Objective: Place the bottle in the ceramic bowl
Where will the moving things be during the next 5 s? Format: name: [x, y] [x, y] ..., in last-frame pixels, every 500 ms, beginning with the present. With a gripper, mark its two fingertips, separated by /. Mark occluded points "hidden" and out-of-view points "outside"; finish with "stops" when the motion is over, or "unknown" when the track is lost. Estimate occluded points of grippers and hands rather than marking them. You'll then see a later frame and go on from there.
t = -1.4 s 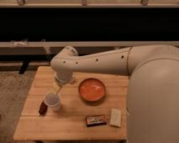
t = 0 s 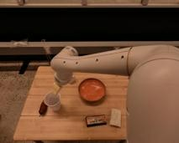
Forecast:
small plastic bottle with white label: [65, 75] [65, 75] [65, 75] [65, 75] [65, 75] [65, 75] [66, 75] [66, 75] [67, 75] [73, 71] [81, 73]
robot's right gripper: [55, 94]/[69, 80] [55, 94]/[69, 80] [55, 94]/[69, 80] [55, 94]/[69, 80] [55, 94]/[69, 80] [58, 84]/[70, 72] [64, 78]/[73, 67] [60, 79]/[69, 69] [63, 76]/[67, 71] [69, 69]/[69, 68] [77, 71]/[78, 70]

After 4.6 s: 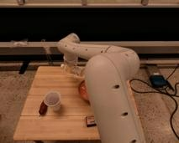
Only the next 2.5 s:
small plastic bottle with white label: [74, 71] [83, 74] [92, 78] [93, 81] [92, 88] [92, 88]
robot's right gripper: [71, 69]/[71, 68] [79, 73]/[80, 71] [84, 80]/[94, 72] [84, 82]/[96, 73] [82, 82]/[94, 72] [77, 79]/[89, 68]

